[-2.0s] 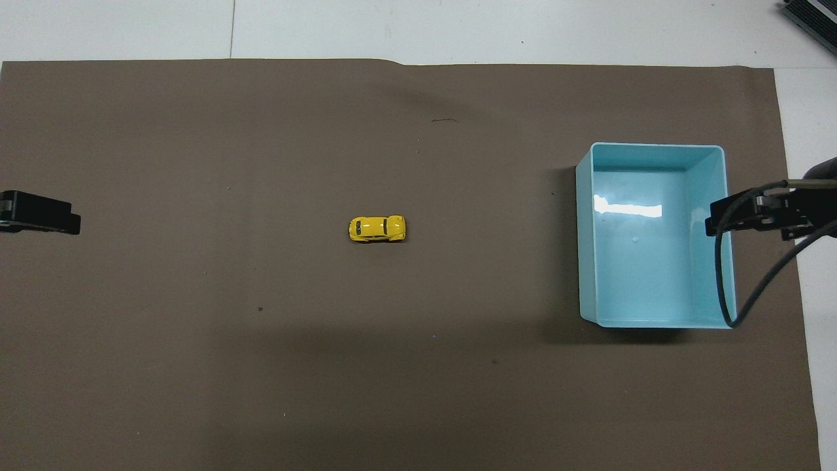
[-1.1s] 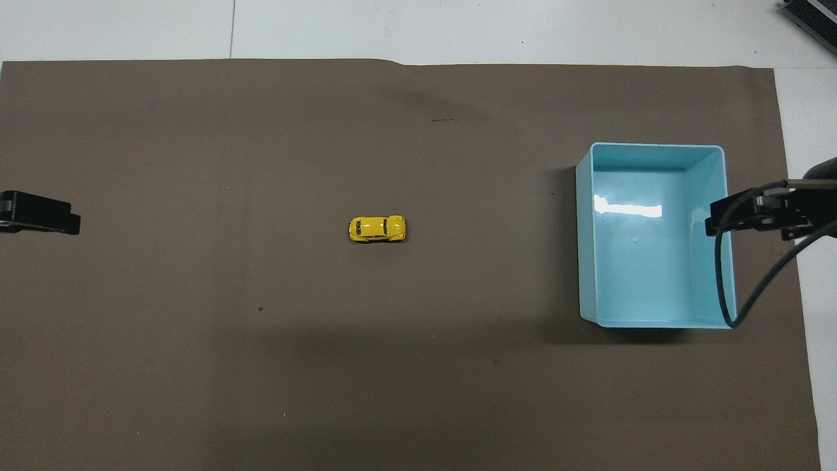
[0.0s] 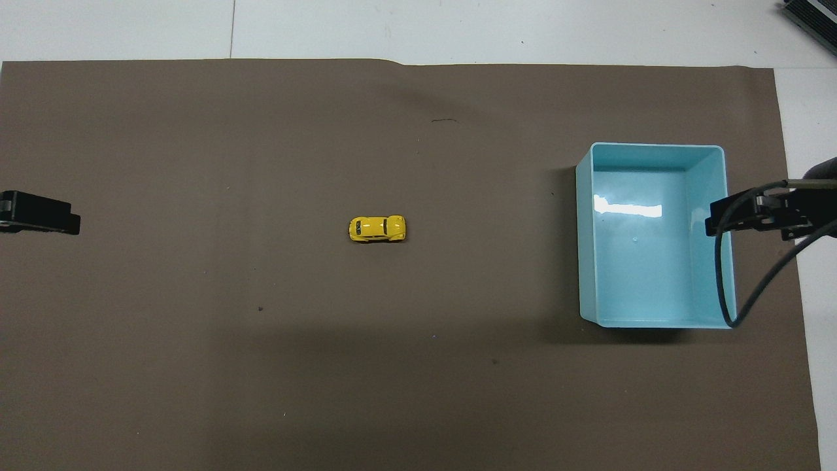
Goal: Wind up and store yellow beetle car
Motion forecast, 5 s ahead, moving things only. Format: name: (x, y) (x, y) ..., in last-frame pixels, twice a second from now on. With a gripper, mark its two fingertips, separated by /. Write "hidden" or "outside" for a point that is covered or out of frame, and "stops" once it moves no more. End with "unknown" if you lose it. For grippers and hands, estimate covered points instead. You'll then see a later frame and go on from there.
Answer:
robot's left gripper: (69, 223)/outside (69, 224)/outside (68, 223)/outside (68, 224)/outside (74, 225)/outside (88, 221)/(12, 241) (104, 191)/(45, 237) (115, 173)/(74, 230) (156, 157)/(138, 219) (218, 170)/(211, 226) (284, 172)/(283, 222)

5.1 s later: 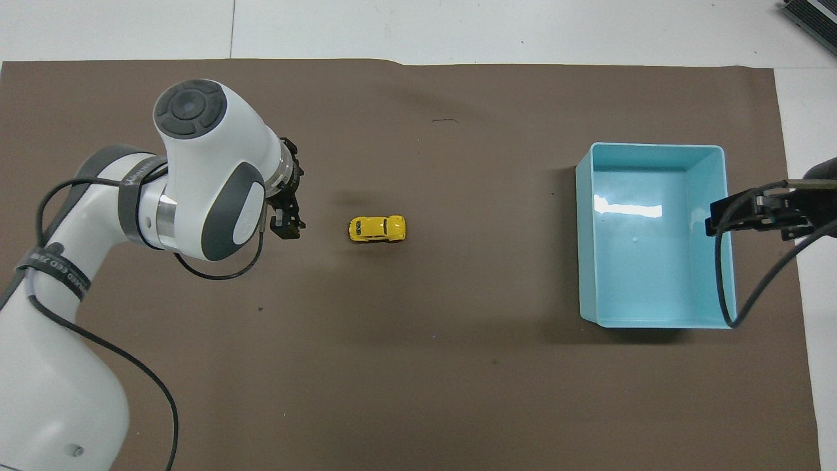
yellow beetle toy car: (378, 229) (378, 229) (378, 229) (378, 229) (378, 228) (377, 228) (365, 227) (333, 225) (315, 225) (305, 224) (336, 223)
robot's left gripper: (293, 173)/(294, 222) (345, 194)/(351, 239) (365, 194)/(371, 237) (367, 200)/(372, 240) (372, 214)/(374, 234) (371, 214)/(372, 234) (355, 213)/(355, 233) (325, 211)/(326, 231) (299, 210)/(300, 230) (297, 210)/(298, 230) (274, 185)/(277, 230)

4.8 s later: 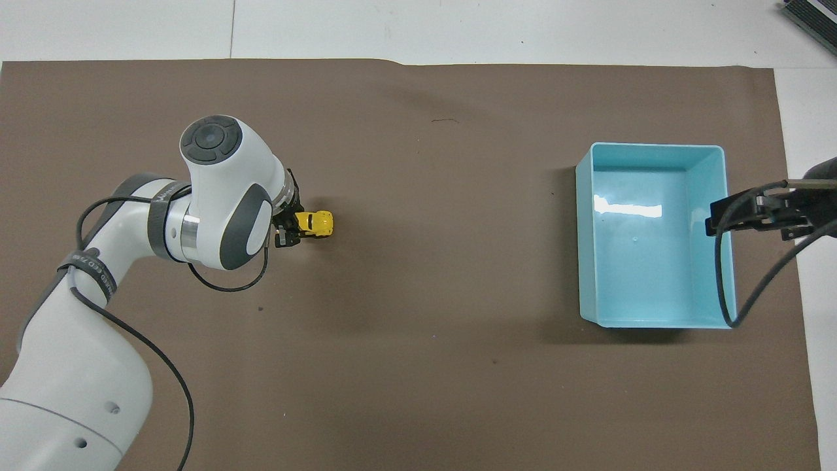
yellow beetle toy car: (305, 224) (385, 223) (506, 219) (543, 217) stops
robot's left gripper: (284, 198)/(286, 233) (274, 183)/(277, 228) (274, 183)/(277, 228) (271, 178)/(274, 223) (254, 153)/(257, 202) (235, 134)/(228, 186) (196, 131)/(169, 181) (185, 137)/(139, 174) (182, 160)/(125, 179) (157, 180)/(94, 189) (132, 193)/(64, 195)
robot's right gripper: (781, 232)/(711, 228) (781, 232)/(711, 228) (781, 232)/(711, 228) (781, 232)/(711, 228) (781, 232)/(711, 228) (779, 228)/(709, 223) (738, 238)/(668, 220) (699, 254)/(635, 215) (666, 248)/(620, 195) (619, 244)/(593, 187) (586, 240)/(572, 187)

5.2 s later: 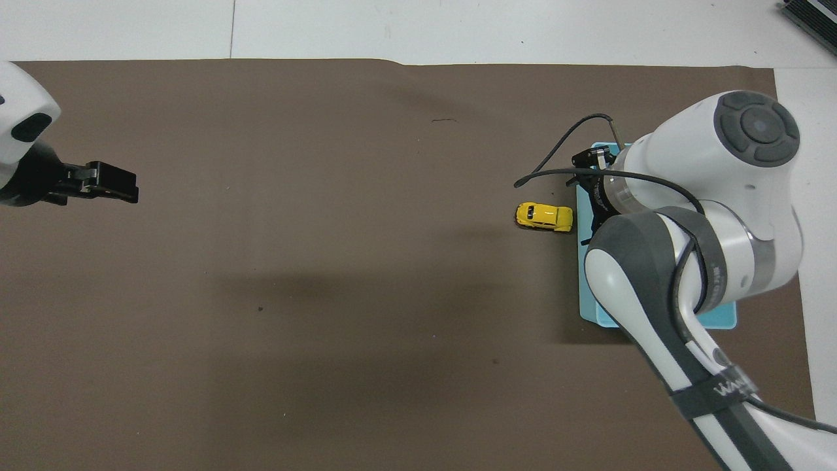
yellow beetle toy car: (544, 217) (544, 217) (544, 217) (544, 217) (544, 217) (543, 216) (551, 216) (562, 217) (584, 220) (652, 229) (661, 242)
robot's left gripper: (105, 196)/(35, 197) (78, 199)/(3, 199) (69, 199)/outside (73, 215)/outside (71, 218)/outside stops
robot's right gripper: (578, 239)/(566, 187) (558, 239)/(549, 192) (548, 238)/(542, 194) (546, 242)/(541, 198) (540, 232)/(537, 209) (539, 232)/(536, 210) (549, 228)/(543, 205) (571, 232)/(558, 209) (615, 231)/(594, 215) (659, 231)/(634, 222) (667, 246)/(643, 242)

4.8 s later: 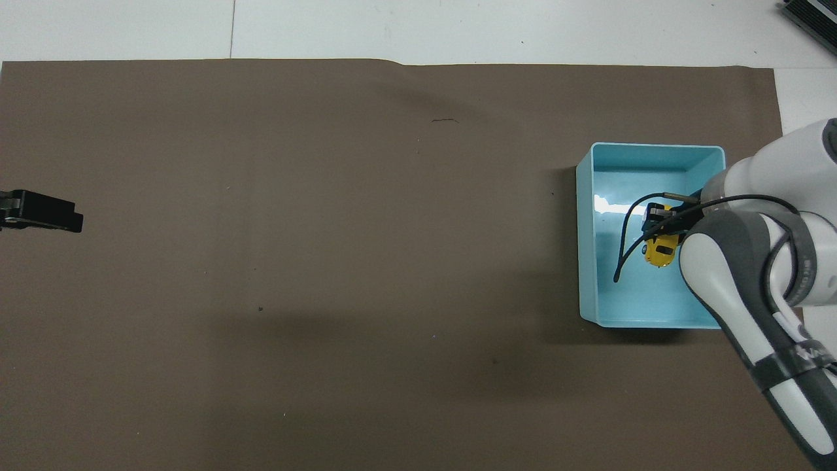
yellow beetle toy car: (663, 237) (658, 251) (653, 256) (646, 261) (640, 264) stops
robot's right gripper: (669, 239)/(645, 233) (666, 255)/(642, 252) (662, 261)/(639, 259) (650, 267)/(628, 266) (651, 267)/(623, 265) (668, 259)/(622, 256) (676, 246)/(625, 245) (698, 244)/(642, 243) (742, 243)/(678, 241) (775, 251)/(705, 250) (774, 251)/(704, 249)

